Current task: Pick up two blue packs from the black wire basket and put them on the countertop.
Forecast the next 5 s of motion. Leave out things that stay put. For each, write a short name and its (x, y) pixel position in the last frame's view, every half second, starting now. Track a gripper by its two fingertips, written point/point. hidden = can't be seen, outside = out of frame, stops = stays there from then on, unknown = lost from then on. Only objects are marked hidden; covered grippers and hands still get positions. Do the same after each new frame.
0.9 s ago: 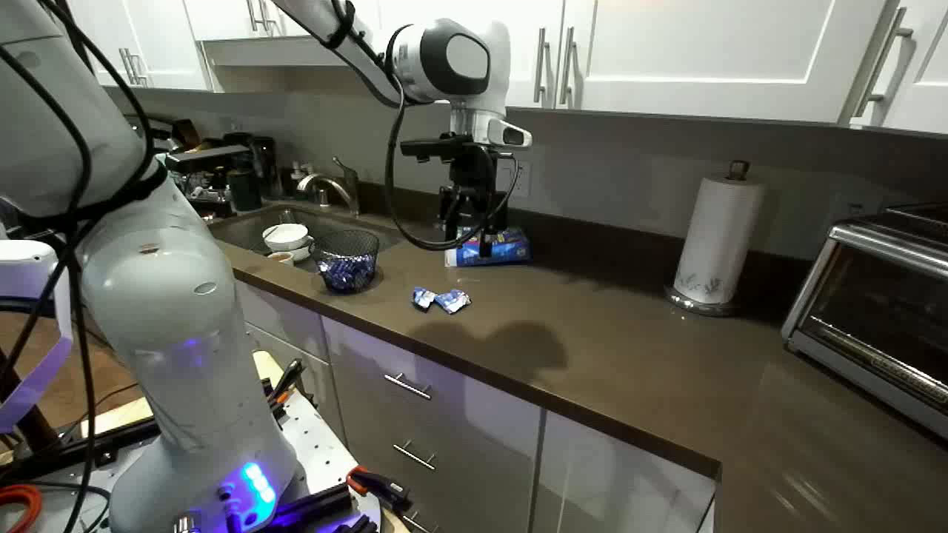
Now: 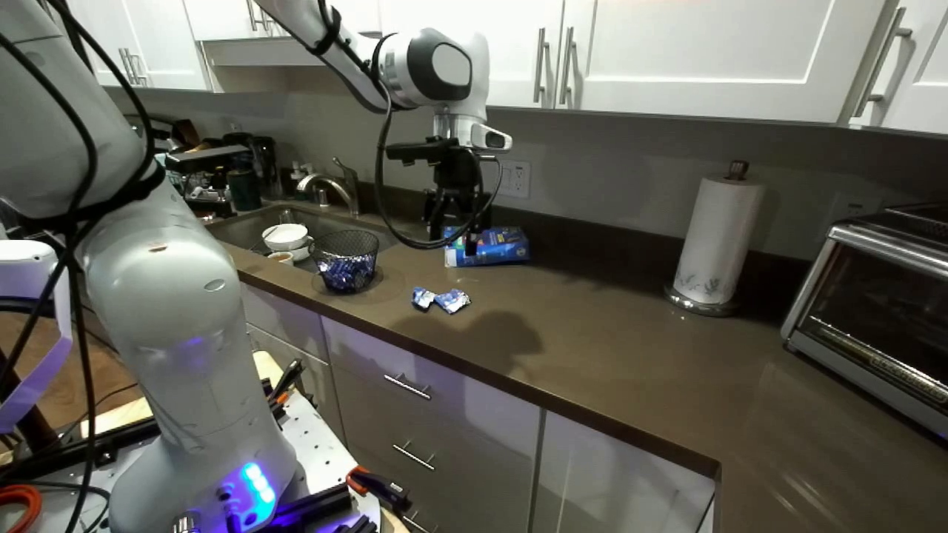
gripper: (472, 256)/(439, 249) (416, 244)/(380, 247) (409, 225)/(374, 228) (401, 231)/(366, 232) (363, 238)/(328, 236) (351, 249)/(315, 247) (352, 257)/(317, 256) (357, 263)/(323, 262) (357, 280)/(330, 280) (346, 279)/(336, 279) (338, 270)/(334, 271)

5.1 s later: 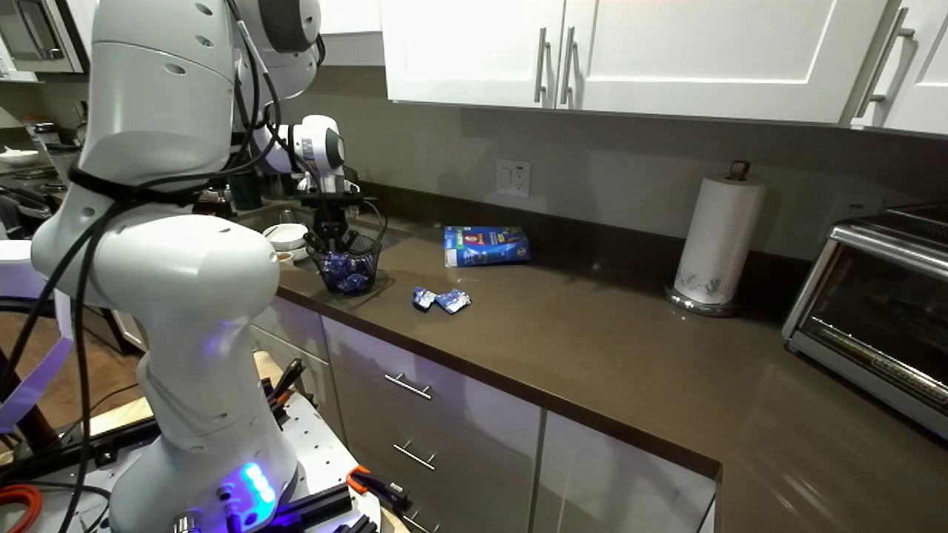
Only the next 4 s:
blue snack pack: (336, 266) (362, 237) (388, 208) (408, 220) (429, 238) (448, 256) (456, 279) (451, 329) (449, 332)
blue snack pack: (344, 264) (369, 236) (394, 208) (415, 219) (436, 237) (456, 254) (466, 276) (464, 304) (464, 305)
gripper: (338, 268)/(334, 269) (347, 239)/(343, 240) (389, 209)/(385, 210) (425, 220)/(421, 221) (436, 244)/(432, 243) (455, 258)/(452, 257) (463, 275)/(460, 274) (466, 285)/(450, 282) (448, 265)/(415, 260)

